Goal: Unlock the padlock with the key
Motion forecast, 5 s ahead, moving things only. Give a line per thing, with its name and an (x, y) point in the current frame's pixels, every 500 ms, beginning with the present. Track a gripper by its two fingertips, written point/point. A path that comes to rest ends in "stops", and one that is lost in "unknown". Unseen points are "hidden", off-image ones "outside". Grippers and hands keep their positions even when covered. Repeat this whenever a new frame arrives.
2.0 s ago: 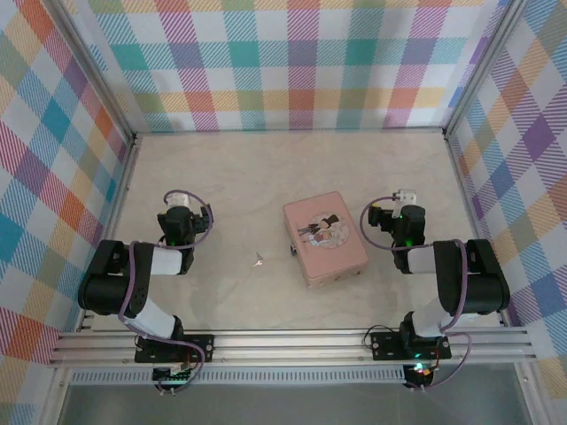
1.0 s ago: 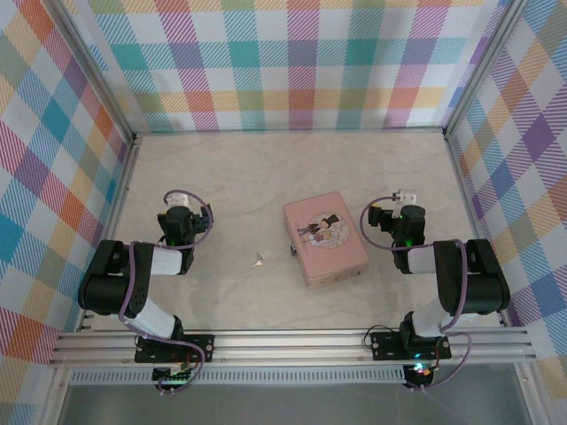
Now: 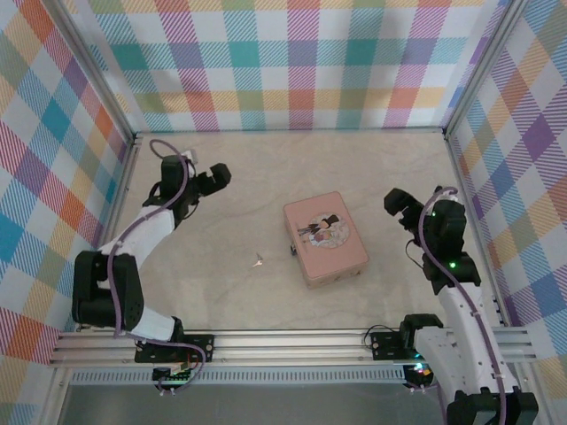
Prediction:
pink tin box: (325, 239) (325, 239) (325, 239) (315, 229) (309, 217) (310, 205) stops
small blue padlock: (293, 251) (293, 251) (293, 251) (296, 250) (302, 245) (312, 233) (310, 232) (308, 232) (309, 232) hidden hidden
robot's left gripper: (201, 183)/(226, 172) (274, 194)/(295, 191) (295, 205)/(313, 203) (279, 214)/(298, 214) (269, 218)/(288, 215) (271, 216)/(291, 211) (269, 213)/(291, 208) (262, 208)/(285, 202) (225, 238)/(247, 231) (195, 260)/(216, 246) (192, 265)/(212, 250)
robot's right gripper: (393, 193)/(416, 210) (364, 249)/(381, 268) (344, 256)/(360, 274) (338, 236)/(355, 253) (332, 198)/(349, 210) (328, 179)/(346, 190) (328, 180)/(347, 193) (335, 176)/(355, 188) (309, 208)/(324, 210) (266, 247)/(279, 245) (255, 253)/(267, 251)

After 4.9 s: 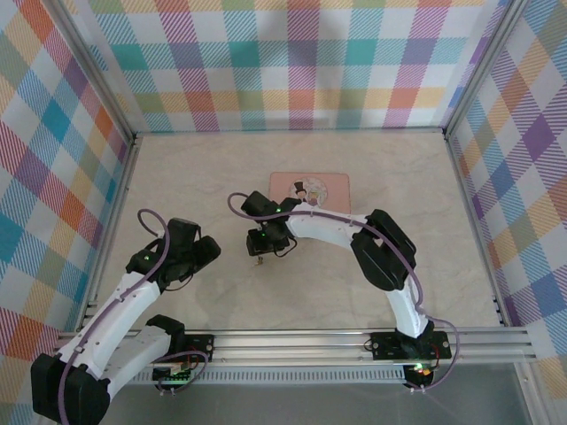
small silver key: (259, 260) hidden hidden hidden hidden (291, 216) (289, 220) (286, 224) (286, 226) (288, 223) (289, 215)
robot's left gripper: (192, 264)/(212, 249) (192, 267)/(212, 251) (191, 269)/(211, 254) (191, 271)/(211, 255) (205, 251)/(225, 236) (239, 210)/(250, 201) (268, 201)/(276, 199) (282, 214)/(289, 214) (287, 217)/(289, 217) (286, 214)/(286, 214) (290, 207)/(291, 207)
robot's right gripper: (254, 251)/(266, 248) (258, 260)/(268, 258) (260, 260)/(267, 258) (260, 259)/(261, 258) (266, 240)/(266, 239) (292, 216)/(293, 216) (290, 227)/(291, 226) (288, 228)/(288, 228) (288, 229)/(288, 228) (299, 222)/(309, 215) (291, 217)/(295, 213)

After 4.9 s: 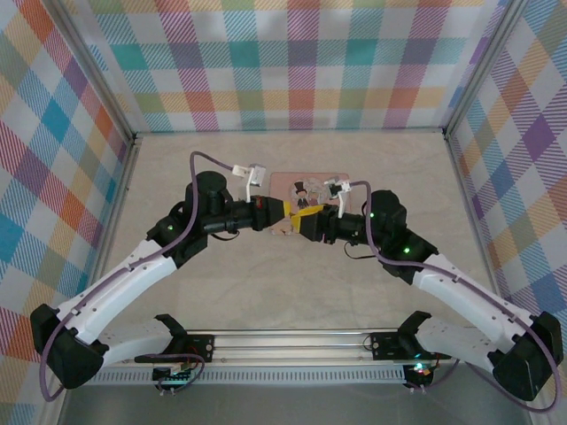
small silver key: (290, 216) (288, 212) (297, 204) hidden hidden hidden hidden (294, 185) (295, 194) (299, 197) (300, 198)
robot's left gripper: (291, 207)/(291, 207) (289, 205)/(289, 205) (276, 203)/(287, 203) (253, 196)/(269, 189) (276, 168)/(293, 157) (290, 165)/(300, 158) (296, 159)/(297, 158) (294, 171)/(294, 171) (291, 191)/(291, 191) (295, 192)/(295, 192) (300, 194)/(300, 194)
robot's right gripper: (292, 219)/(298, 214) (291, 214)/(292, 213) (295, 213)/(296, 213) (311, 185)/(312, 185) (305, 166)/(305, 165) (300, 166)/(301, 166) (299, 168)/(300, 168) (305, 191)/(324, 178) (312, 204)/(322, 203) (309, 195)/(310, 196) (307, 193)/(307, 193)

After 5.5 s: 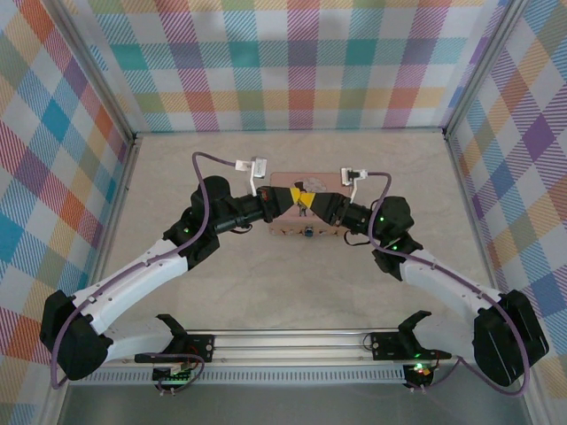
small blue padlock: (308, 232) (308, 232) (308, 232) (308, 232) (307, 232) (302, 232) (296, 232) (294, 232) (295, 231) (297, 230) (302, 228)
robot's left gripper: (299, 192)/(300, 192) (298, 190)/(298, 190) (288, 191)/(296, 191) (265, 203)/(283, 201) (252, 213)/(281, 206) (260, 204)/(286, 196) (256, 197)/(280, 188) (243, 214)/(268, 206) (268, 239)/(292, 242) (287, 233)/(310, 244) (296, 230)/(317, 244)
robot's right gripper: (302, 196)/(302, 197) (302, 198)/(302, 198) (308, 201)/(308, 201) (335, 199)/(335, 199) (371, 201)/(372, 201) (366, 204)/(367, 204) (347, 211)/(348, 211) (350, 204)/(351, 204) (332, 159)/(333, 159) (318, 159)/(319, 159) (317, 165)/(318, 165)

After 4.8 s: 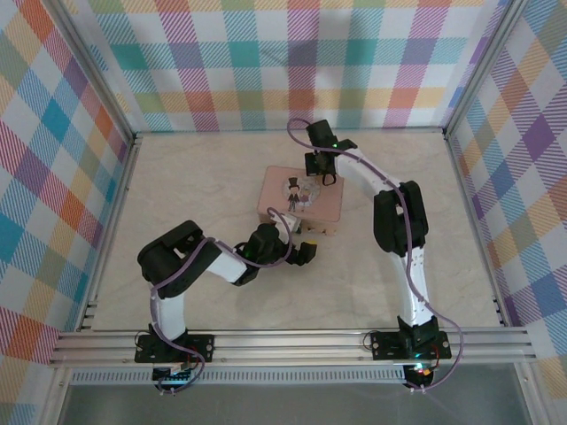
small blue padlock: (298, 229) (306, 228) hidden (288, 229) (288, 228) (289, 227) (293, 224) (294, 222) (294, 218) (299, 220) (303, 221)
robot's left gripper: (292, 230)/(315, 244) (302, 232)/(320, 245) (293, 229)/(316, 244) (286, 229)/(307, 244) (285, 228)/(304, 240) (285, 223)/(305, 233) (289, 222)/(305, 231) (290, 221)/(305, 229) (290, 217)/(307, 225) (298, 224)/(310, 230) (303, 223)/(314, 230)
robot's right gripper: (317, 166)/(317, 166) (316, 164)/(317, 164) (316, 167)/(317, 167) (317, 172)/(317, 172) (315, 173)/(316, 172) (315, 169)/(316, 169) (324, 163)/(325, 163) (357, 172)/(357, 172) (356, 173)/(356, 173) (353, 171)/(353, 171) (352, 168)/(353, 168)

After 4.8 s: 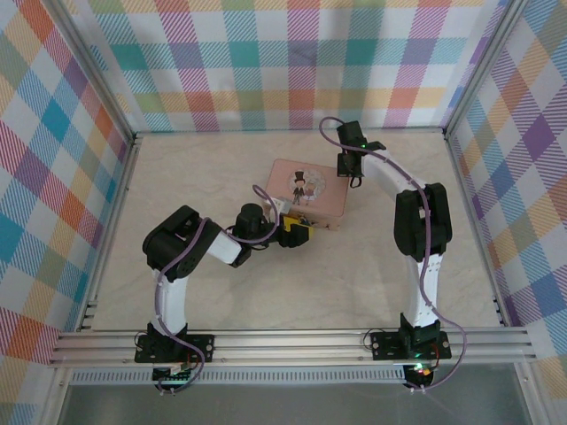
pink tin box: (307, 195) (306, 196) (302, 197) (302, 197) (299, 197) (296, 197) (295, 197) stops
small blue padlock: (302, 220) (303, 222) (299, 223) (299, 223) (296, 223) (291, 222) (289, 222) hidden hidden hidden hidden
robot's left gripper: (302, 223)/(313, 230) (306, 227)/(315, 232) (303, 227)/(313, 232) (306, 227)/(316, 232) (300, 227)/(308, 229) (293, 226)/(299, 227) (292, 227)/(295, 227) (291, 232)/(293, 232) (291, 236)/(294, 236) (294, 235)/(297, 235) (295, 232)/(298, 231)
robot's right gripper: (352, 169)/(353, 169) (350, 168)/(351, 168) (347, 169)/(347, 169) (347, 169)/(347, 169) (343, 170)/(344, 170) (341, 171)/(342, 171) (341, 171)/(342, 171) (345, 180)/(346, 180) (348, 189)/(349, 189) (333, 174)/(334, 174) (346, 184)/(347, 184)

